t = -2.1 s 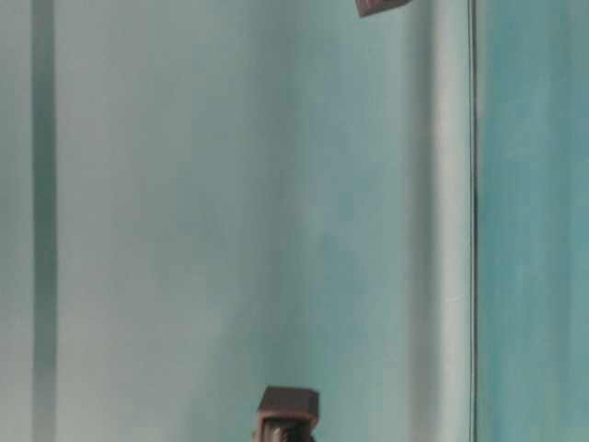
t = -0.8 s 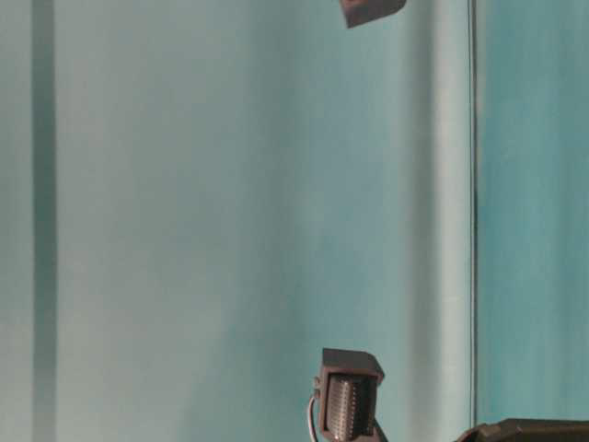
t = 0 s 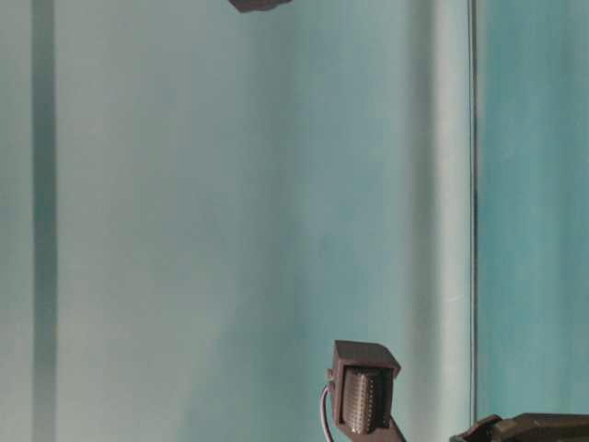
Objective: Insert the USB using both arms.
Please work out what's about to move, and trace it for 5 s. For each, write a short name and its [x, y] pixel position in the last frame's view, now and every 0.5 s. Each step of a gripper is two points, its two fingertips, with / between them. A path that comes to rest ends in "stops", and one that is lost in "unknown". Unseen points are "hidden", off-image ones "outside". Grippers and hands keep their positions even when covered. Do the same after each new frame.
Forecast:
black cable's male USB plug: hidden hidden hidden [318, 5] [283, 13] [277, 31] [289, 41] [300, 50] [309, 58] [314, 63] [318, 67]
black cable's female USB socket: hidden hidden hidden hidden [224, 341] [249, 246] [271, 207] [292, 167] [309, 140] [320, 131] [331, 122]
left gripper: outside outside outside outside [198, 343]/[246, 346] [226, 247]/[272, 242] [248, 206]/[294, 202] [269, 165]/[315, 162] [286, 137]/[332, 135] [297, 129]/[343, 126] [308, 121]/[355, 118]
right gripper: outside outside outside outside outside [264, 25]/[294, 21] [275, 38]/[306, 33] [285, 50]/[317, 45] [294, 60]/[326, 54] [298, 66]/[331, 59] [303, 72]/[336, 65]

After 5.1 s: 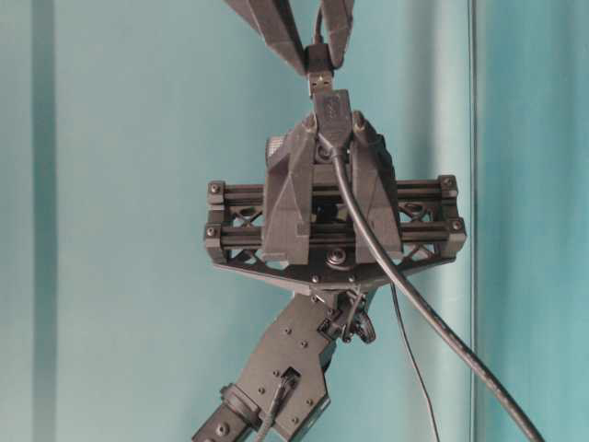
black cable's male USB plug: [319, 68] [323, 67] [327, 66] [331, 64] [337, 64] [342, 66] [340, 69] [334, 68] [330, 65] [326, 62] hidden
black cable's female USB socket: [333, 121] [333, 121] [334, 121] [334, 121] [344, 119] [350, 114] [346, 110] [340, 108] [336, 105] [331, 102] hidden
left gripper: [310, 120]/[357, 116] [310, 119]/[357, 116] [311, 118]/[358, 115] [311, 118]/[358, 115] [322, 115]/[367, 113] [327, 110]/[372, 108] [324, 102]/[368, 100] [318, 96]/[362, 93] [313, 91]/[357, 88] [309, 86]/[352, 83] outside
right gripper: [304, 74]/[337, 66] [307, 72]/[341, 65] [311, 70]/[345, 64] [315, 69]/[350, 63] [321, 69]/[355, 62] [326, 74]/[360, 66] [324, 79]/[358, 73] [310, 79]/[358, 71] [291, 74]/[361, 63] [272, 70]/[365, 55] outside

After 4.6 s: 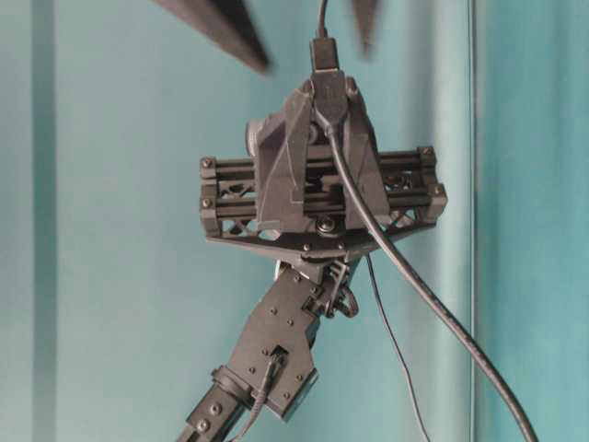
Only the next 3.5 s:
left gripper: [307, 85]/[351, 82] outside outside outside outside outside outside [149, 415]/[182, 392]

